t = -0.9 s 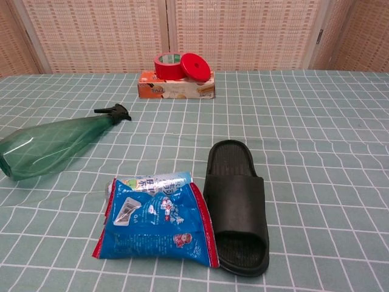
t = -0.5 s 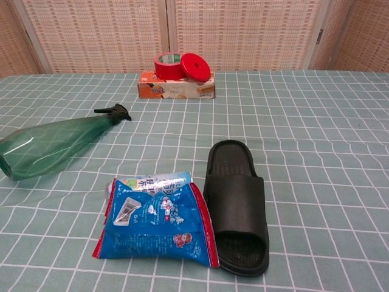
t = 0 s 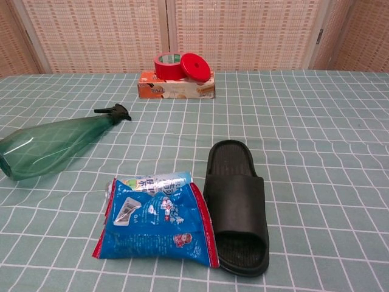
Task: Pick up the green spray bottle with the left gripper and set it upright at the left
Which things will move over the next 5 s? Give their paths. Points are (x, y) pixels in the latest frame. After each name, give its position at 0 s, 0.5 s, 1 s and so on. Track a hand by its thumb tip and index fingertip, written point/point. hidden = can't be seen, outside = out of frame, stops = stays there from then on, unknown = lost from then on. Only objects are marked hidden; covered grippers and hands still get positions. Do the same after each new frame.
green spray bottle: (58, 144) (58, 144) (58, 144) (58, 144) (58, 144) (58, 144) (57, 143) (54, 138) (58, 119) (87, 60) (72, 31)
left five-fingered robot hand: outside (40, 80)/(46, 40) (50, 98)/(60, 51) (64, 115)/(84, 56) (84, 123)/(116, 53) (93, 131)/(131, 59) (90, 136)/(130, 70) (88, 137)/(127, 76) (91, 118)/(125, 71) (106, 52)/(90, 33) (85, 9)/(66, 5)

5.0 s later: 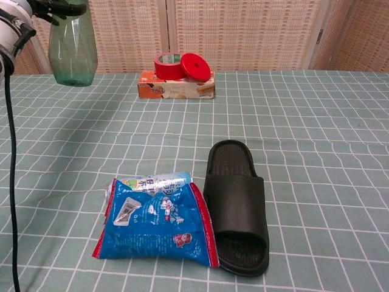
green spray bottle: (72, 31) (75, 26) (69, 47) (64, 75) (52, 89) (44, 97) (38, 101) (36, 101) stops
left five-fingered robot hand: (85, 9)/(66, 5) (78, 3)/(64, 0) (71, 29)/(63, 18) (64, 65)/(61, 49) (52, 79)/(52, 63) (39, 88)/(32, 63) (33, 92)/(29, 48) (25, 99)/(16, 60) (14, 109)/(5, 71) (6, 116)/(0, 76) outside

